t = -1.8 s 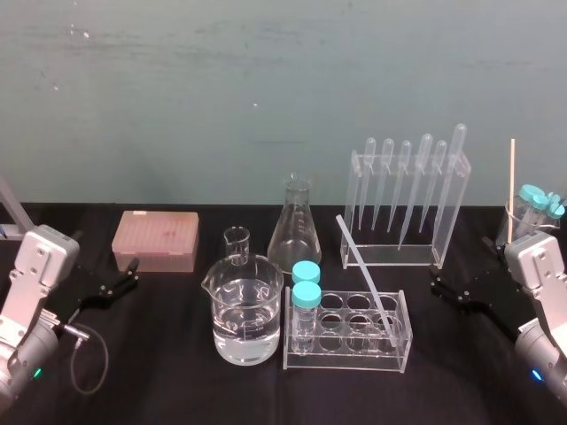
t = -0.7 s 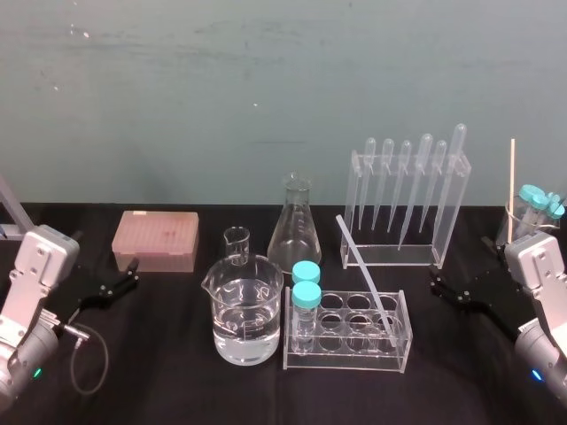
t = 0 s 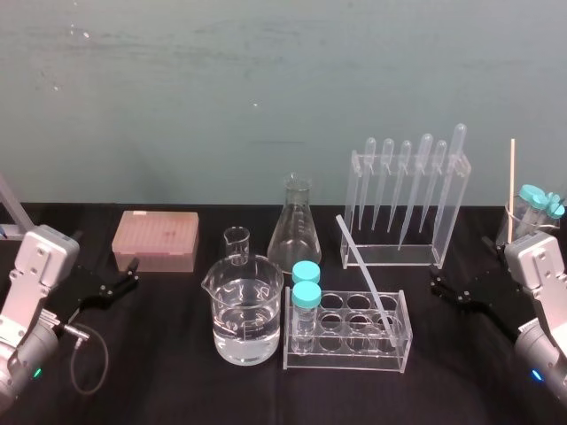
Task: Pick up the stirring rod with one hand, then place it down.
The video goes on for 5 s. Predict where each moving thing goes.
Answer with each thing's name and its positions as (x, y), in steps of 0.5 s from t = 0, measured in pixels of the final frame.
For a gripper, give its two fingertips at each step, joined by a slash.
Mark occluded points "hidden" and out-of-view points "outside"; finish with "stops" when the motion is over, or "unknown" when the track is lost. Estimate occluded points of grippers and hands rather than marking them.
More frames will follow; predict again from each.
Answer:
robot's right gripper: (430, 265)/(479, 241) (431, 265)/(479, 240) (445, 214)/(498, 196) (380, 186)/(430, 157) (328, 219)/(367, 189) (317, 249)/(353, 222) (317, 252)/(352, 227) (317, 251)/(352, 227) (324, 245)/(344, 231) (335, 241)/(339, 238) (336, 240)/(339, 238)

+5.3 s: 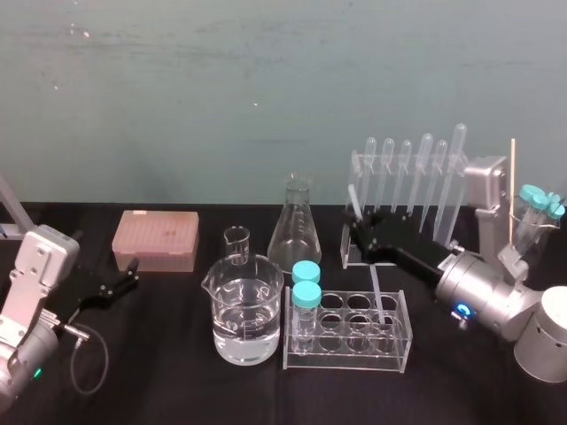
translucent white stirring rod: (369, 254) (387, 196) (394, 205) (402, 213) stops
robot's right gripper: (342, 212)/(345, 210) (371, 150)/(374, 147) (385, 171)/(388, 169) stops

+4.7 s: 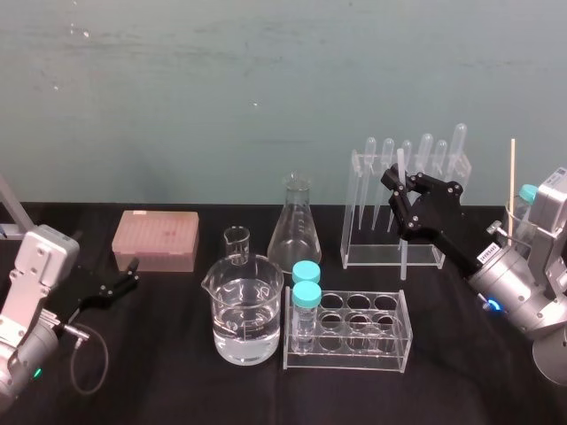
translucent white stirring rod: (403, 214) (403, 214) (403, 214) (403, 213) (402, 212) (398, 217) (389, 232) (381, 246) (377, 255) (372, 265) (369, 270)
robot's right gripper: (385, 171)/(388, 168) (385, 171)/(388, 168) (385, 171)/(388, 168) (385, 171)/(388, 168) (385, 170)/(389, 168) (381, 173)/(384, 170) (365, 191)/(368, 187) (356, 206)/(359, 202) (343, 223)/(346, 220) (340, 235)/(343, 232) (341, 234)/(343, 231)

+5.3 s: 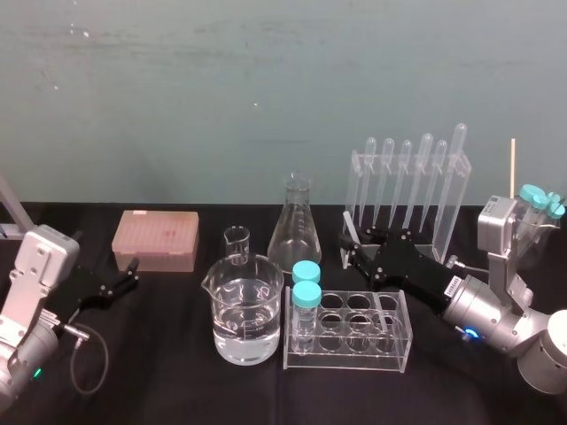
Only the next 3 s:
robot's right gripper: (338, 235)/(344, 227) (329, 242)/(348, 219) (324, 248)/(354, 213) (333, 190)/(371, 149) (392, 195)/(438, 164) (397, 243)/(438, 220) (395, 243)/(436, 220)

